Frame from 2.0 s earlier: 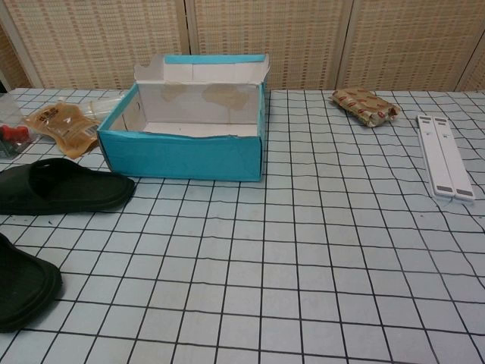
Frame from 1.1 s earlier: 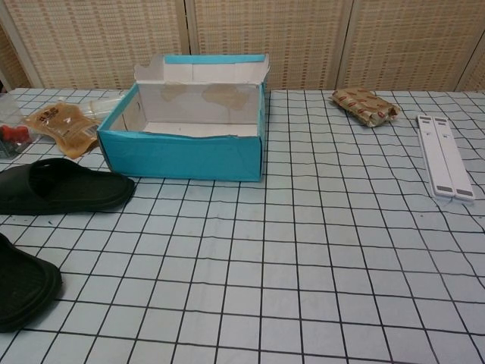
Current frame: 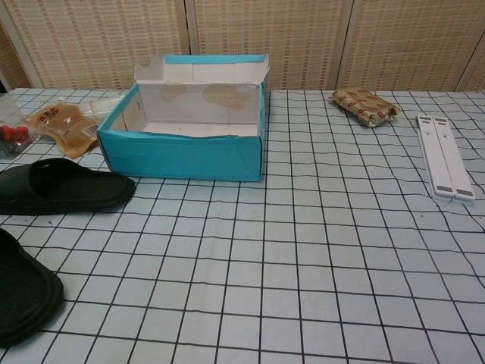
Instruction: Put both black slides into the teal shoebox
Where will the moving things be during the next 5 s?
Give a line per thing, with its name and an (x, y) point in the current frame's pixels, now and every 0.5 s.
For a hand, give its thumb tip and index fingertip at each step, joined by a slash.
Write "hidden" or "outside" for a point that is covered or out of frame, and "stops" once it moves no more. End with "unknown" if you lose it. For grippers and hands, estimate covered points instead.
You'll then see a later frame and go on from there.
black slide: (23, 288) (23, 288) (24, 289) (31, 285) (39, 277) (39, 273) (39, 256) (40, 211) (71, 106) (172, 74) (176, 85)
left robot hand: outside outside outside outside outside outside outside outside (14, 106)/(67, 70) (135, 76)/(171, 53) (153, 86)/(179, 67)

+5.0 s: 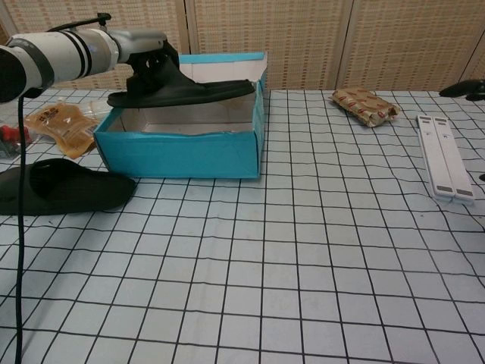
black slide: (176, 86) (184, 93) (188, 79) (187, 87) (193, 91) (193, 94) (192, 101) (196, 96) (200, 87) (202, 89) (200, 93)
teal shoebox: (186, 121) (190, 125) (200, 125) (200, 125) (201, 126) (196, 127) stops
left robot hand: (154, 86)/(179, 68) (160, 90)/(185, 72) (158, 76)/(184, 58) (158, 85)/(185, 68) (162, 87)/(189, 66) (160, 90)/(187, 71) (161, 96)/(189, 76) (158, 93)/(185, 72) (153, 85)/(177, 65) (137, 79)/(161, 61) (125, 78)/(148, 62)
right robot hand: (480, 177)/(440, 93) (325, 114)/(294, 44) (269, 99)/(246, 35) (266, 102)/(247, 52) (254, 105)/(243, 63) (237, 101)/(230, 72) (240, 102)/(235, 78) (241, 100)/(239, 77) (242, 98)/(244, 78) (245, 104)/(243, 82) (243, 106)/(240, 82)

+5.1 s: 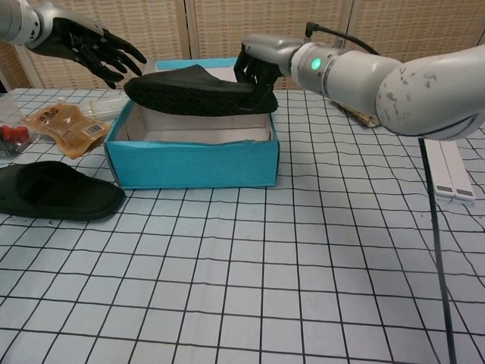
black slide: (200, 93) (205, 111) (201, 111) (209, 112) (211, 111) (208, 114) (210, 117) (211, 122) (208, 127) stops
teal shoebox: (195, 128) (201, 127) (199, 128) (206, 126) (208, 123) stops
left robot hand: (122, 78)/(145, 62) (130, 94)/(155, 77) (130, 107)/(156, 91) (128, 115)/(157, 99) (125, 113)/(154, 98) (120, 116)/(149, 101) (117, 119)/(146, 103) (114, 115)/(145, 93) (80, 119)/(120, 83) (32, 154)/(75, 110) (0, 197)/(37, 152)
right robot hand: (242, 107)/(239, 82) (244, 114)/(237, 93) (239, 111)/(234, 93) (245, 116)/(241, 97) (251, 116)/(244, 90) (264, 115)/(241, 61) (276, 110)/(250, 54) (301, 88)/(269, 25) (359, 109)/(326, 24) (438, 135)/(413, 34) (483, 133)/(480, 30)

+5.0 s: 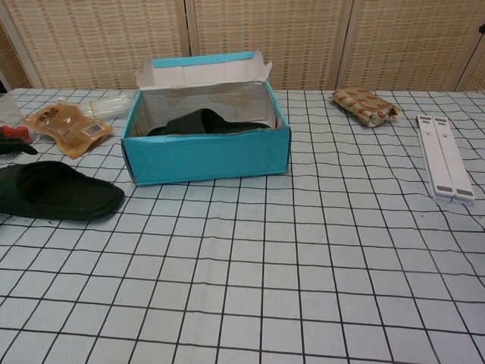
black slide: (55, 193) (55, 193) (56, 193) (62, 192) (62, 183) (59, 137) (108, 73) (192, 72) (210, 98) (205, 111) (205, 130)
left robot hand: (0, 197)/(37, 152) (0, 202)/(52, 160) (0, 205)/(64, 162) (12, 204)/(74, 161) (12, 195)/(69, 158) (6, 152)/(58, 112) (52, 91)/(109, 48) (141, 80)/(186, 51) (169, 94)/(209, 77) (176, 108)/(206, 91) (176, 125)/(206, 113)
right robot hand: (483, 133)/(480, 30) (483, 148)/(463, 51) (483, 152)/(464, 55) (483, 156)/(464, 61) (483, 160)/(463, 65) (483, 166)/(460, 72) (483, 168)/(468, 75) (483, 176)/(474, 85) (483, 186)/(469, 98) (483, 190)/(473, 101) (483, 199)/(466, 113)

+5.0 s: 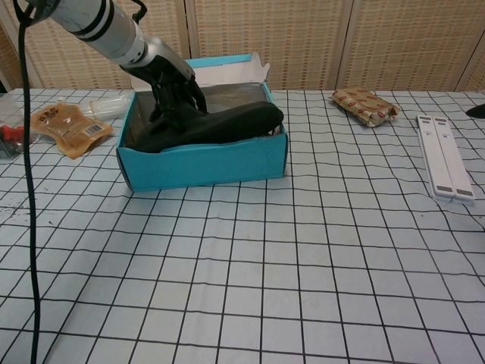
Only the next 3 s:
black slide: (205, 131) (193, 129) (190, 130) (193, 130) (197, 129) stops
black slide: (205, 130) (190, 140) (187, 145) (190, 145) (195, 144) stops
teal shoebox: (202, 127) (186, 125) (183, 126) (187, 127) (192, 126) stops
left robot hand: (176, 125)/(206, 113) (163, 140)/(192, 125) (162, 144)/(190, 131) (163, 140)/(197, 122) (158, 112)/(196, 81) (148, 81)/(181, 41) outside
right robot hand: (483, 199)/(466, 113) (483, 205)/(458, 119) (483, 207)/(455, 121) (483, 204)/(458, 118) (483, 197)/(467, 110) (483, 191)/(477, 102) outside

